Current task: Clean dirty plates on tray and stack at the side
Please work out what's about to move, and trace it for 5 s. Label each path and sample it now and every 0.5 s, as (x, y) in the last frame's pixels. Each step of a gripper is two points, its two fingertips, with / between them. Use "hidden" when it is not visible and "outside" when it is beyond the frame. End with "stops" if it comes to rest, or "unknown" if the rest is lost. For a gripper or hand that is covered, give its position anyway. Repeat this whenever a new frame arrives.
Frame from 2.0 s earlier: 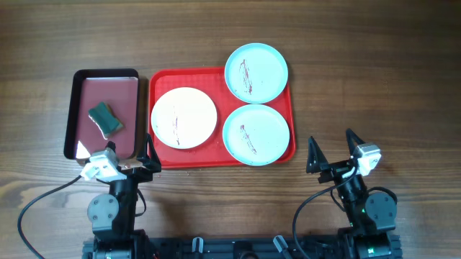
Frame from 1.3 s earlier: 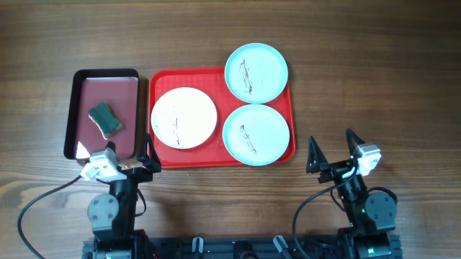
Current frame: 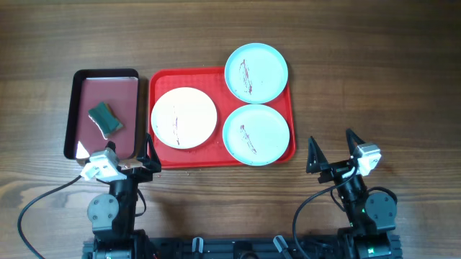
green sponge: (105, 119) (105, 119) (105, 119) (105, 119) (105, 119) (105, 119) (105, 119) (105, 119) (105, 119) (115, 122) (109, 129)
robot's left gripper: (112, 143)/(145, 135) (113, 139)/(147, 133) (104, 129)/(140, 120) (101, 126)/(137, 110) (103, 116)/(139, 98) (80, 119)/(118, 100) (79, 119)/(117, 100) (79, 123)/(116, 103) (87, 132)/(114, 112) (103, 121)/(119, 109) (111, 134)/(111, 134)
robot's right gripper: (311, 136)/(347, 130) (312, 135)/(348, 128) (295, 123)/(328, 109) (286, 73)/(318, 62) (235, 81)/(258, 75) (213, 106)/(227, 103) (211, 113)/(220, 112) (213, 111)/(213, 111) stops

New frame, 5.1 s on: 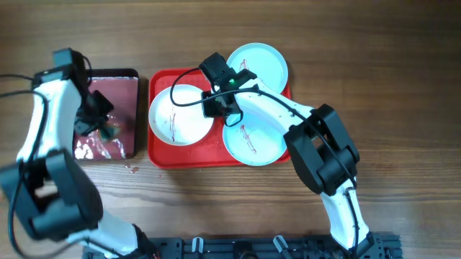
green sponge: (107, 131) (108, 125) (116, 130) (120, 137) (142, 134) (168, 129) (194, 123) (194, 133) (193, 135) (195, 127) (188, 125)
white plate: (181, 115) (180, 122) (181, 122) (181, 122) (184, 120) (188, 118) (191, 116) (192, 120) (191, 121) (187, 117) (185, 116)
robot's left gripper: (102, 128)/(102, 127) (102, 115)/(102, 115) (112, 120)/(112, 120) (118, 130)/(118, 130) (154, 113)/(155, 113) (175, 116)/(175, 116) (203, 117)/(203, 117) (176, 110)/(176, 110) (201, 129)/(201, 129) (189, 115)/(189, 115) (185, 125)/(185, 125)
robot's right gripper: (211, 111)/(211, 111) (209, 113)/(209, 113) (208, 112)/(208, 112) (210, 114)/(210, 114) (218, 115)/(218, 115) (218, 112)/(218, 112) (221, 109)/(221, 109) (218, 110)/(218, 110) (219, 110)/(219, 110) (216, 110)/(216, 110) (214, 114)/(215, 114)

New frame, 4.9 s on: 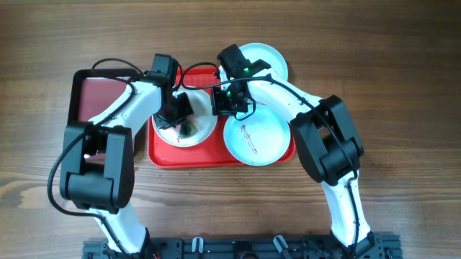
green sponge: (187, 128) (192, 113) (188, 137) (183, 119) (130, 101) (128, 102) (129, 104) stops
white plate: (184, 117) (185, 113) (185, 119) (184, 113) (195, 109) (202, 89) (196, 69) (189, 98) (192, 117) (192, 115) (186, 110)
robot's left gripper: (185, 121)/(185, 121) (191, 107)/(191, 107) (186, 131)/(186, 131) (180, 112)/(180, 112) (122, 90)/(122, 90) (119, 92)/(119, 92) (121, 94)/(121, 94) (121, 95)/(121, 95) stops
robot's right gripper: (214, 114)/(215, 114) (215, 113)/(215, 113) (214, 113)/(215, 113) (215, 112)/(215, 112) (226, 106)/(226, 106) (234, 79)/(235, 79) (222, 61)/(222, 61) (226, 87)/(227, 87) (210, 113)/(232, 110) (203, 106)/(218, 99) (215, 112)/(217, 113)

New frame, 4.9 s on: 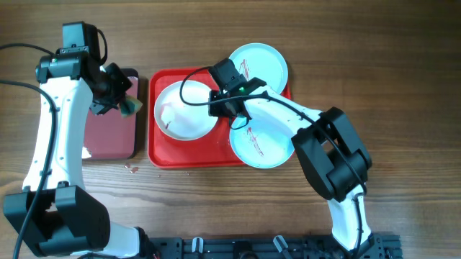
green sponge: (130, 106) (136, 106) (158, 112) (172, 119) (170, 114) (173, 110) (176, 113) (157, 117) (135, 119) (146, 116) (152, 115)
white plate: (187, 110) (184, 112) (186, 111) (188, 110) (188, 105) (188, 106) (186, 111) (193, 111) (204, 90) (229, 80) (275, 82)
robot's left gripper: (121, 96)/(121, 96) (131, 96)/(132, 96) (153, 107)/(153, 107) (167, 116)/(167, 116) (167, 96)/(167, 96) (177, 92)/(177, 92) (169, 107)/(169, 106) (131, 99)/(131, 99) (128, 110)/(128, 110) (129, 110)/(129, 110) (148, 105)/(148, 105)
robot's right gripper: (217, 110)/(218, 110) (205, 100)/(214, 97) (220, 110)/(220, 110) (219, 110)/(219, 110) (219, 109)/(219, 109) (219, 109)/(219, 109) (215, 111)/(216, 111) (216, 117)/(216, 117) (222, 86)/(222, 86) (216, 84)/(217, 84) (355, 69)/(355, 69)

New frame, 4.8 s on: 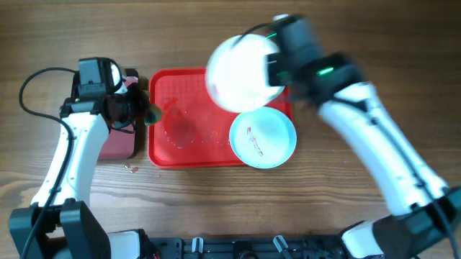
green sponge: (152, 114) (153, 116) (153, 117) (153, 117) (153, 117) (153, 118) (153, 118) (157, 120) (174, 128) (187, 133) (181, 130)
white plate: (245, 73) (321, 95) (335, 101) (333, 104) stops
light blue plate: (263, 137) (263, 137) (263, 137) (263, 137) (244, 140) (206, 137) (195, 121) (195, 121) (189, 125) stops
robot's left gripper: (146, 103)/(146, 103) (148, 105)/(148, 105) (148, 105)/(148, 105) (148, 106)/(148, 106) (148, 106)/(148, 106) (148, 107)/(148, 107) (148, 107)/(148, 107) (148, 107)/(148, 107) (175, 121)/(175, 121) (191, 125)/(191, 125) (183, 118)/(184, 118)
robot's right gripper: (282, 62)/(282, 62) (373, 106)/(374, 106) (355, 115)/(362, 121) (292, 126)/(307, 129) (294, 139)/(294, 139) (235, 137)/(235, 137) (218, 118)/(236, 119) (220, 115)/(225, 114) (219, 120)/(220, 120) stops

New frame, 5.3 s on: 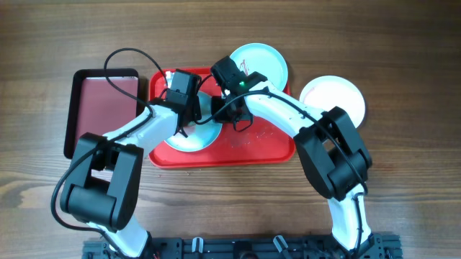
green sponge: (191, 120) (193, 140) (180, 142) (183, 129) (181, 118) (164, 108) (157, 95) stops
light blue plate: (189, 121) (187, 125) (187, 127) (187, 123) (185, 120) (207, 113) (232, 103) (237, 95) (271, 92) (335, 85) (331, 105)
robot's left gripper: (184, 109)/(184, 109) (197, 132)/(197, 132) (173, 119)/(173, 119) (205, 129)/(205, 129) (169, 118)/(169, 118) (147, 86)/(147, 86) (153, 85)/(153, 85) stops
robot's right gripper: (220, 118)/(220, 118) (216, 117)/(217, 117) (217, 116)/(217, 116) (217, 116)/(217, 116) (214, 118)/(214, 118) (237, 114)/(237, 114) (254, 92)/(254, 92) (256, 87)/(256, 87) (270, 95)/(270, 95) (382, 110)/(382, 111) (315, 90)/(332, 96)

